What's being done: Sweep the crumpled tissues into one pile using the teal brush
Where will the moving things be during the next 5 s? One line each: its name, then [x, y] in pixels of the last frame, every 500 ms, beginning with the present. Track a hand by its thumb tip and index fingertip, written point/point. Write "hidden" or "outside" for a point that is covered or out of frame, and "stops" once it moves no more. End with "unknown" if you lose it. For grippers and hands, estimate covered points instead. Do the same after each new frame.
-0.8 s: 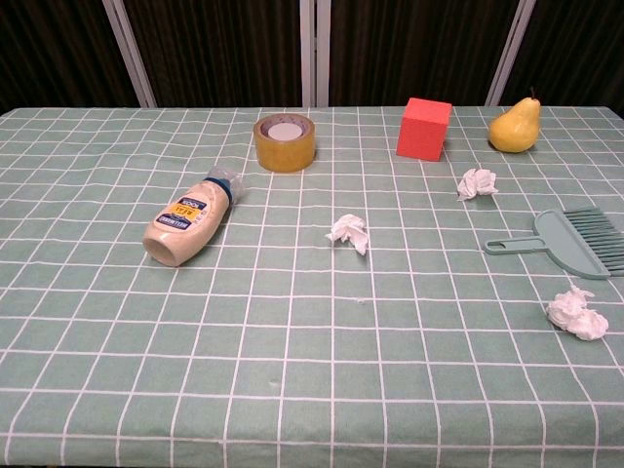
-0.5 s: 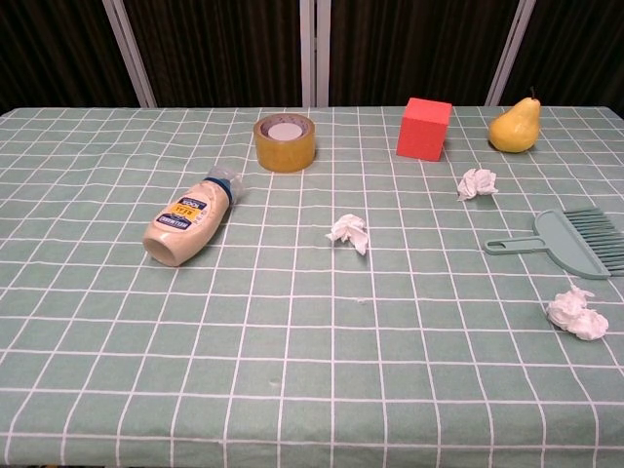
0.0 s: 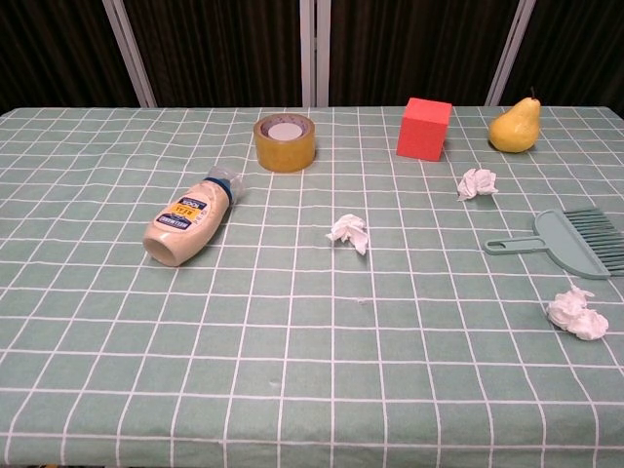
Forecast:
teal brush: [571, 244] [571, 244] [571, 244] [571, 244] [571, 215] [536, 169] [459, 168] [394, 185] [454, 173] [604, 218] [570, 280]
crumpled white tissue: [348, 233] [348, 233] [348, 233] [348, 233] [348, 233] [348, 233] [344, 235] [338, 238] [331, 241] stops
crumpled white tissue: [477, 184] [477, 184] [477, 184] [477, 184] [477, 184] [477, 184] [435, 202] [377, 228] [371, 233] stops
crumpled white tissue: [577, 313] [577, 313] [577, 313] [577, 313] [577, 313] [577, 313] [577, 313] [577, 313] [577, 313] [576, 313] [553, 308]
five-fingered robot hand: outside outside [535, 252]/[508, 225] [526, 258]/[503, 236] [526, 221]/[508, 199] [498, 161]/[492, 142] [429, 144]/[428, 129] [371, 147]/[369, 132] [435, 131]/[437, 112] [585, 177]/[590, 160] [546, 236]/[549, 224]

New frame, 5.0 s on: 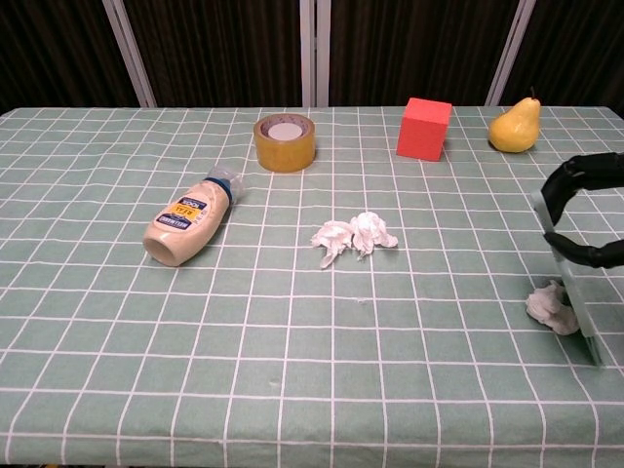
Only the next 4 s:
teal brush: [570, 280] [452, 219] [411, 179] [409, 199] [394, 210] [399, 176] [539, 178] [570, 236] [568, 246]
crumpled white tissue: [553, 308] [447, 281] [400, 271] [400, 271] [390, 268] [368, 263] [378, 266] stops
five-fingered robot hand: [546, 236]/[549, 224] [428, 180]/[434, 172] [389, 138]/[397, 131] [382, 162]/[391, 150] [364, 178]/[375, 163] [371, 145]/[380, 129] [502, 154]/[505, 137] [544, 205]/[526, 185] outside

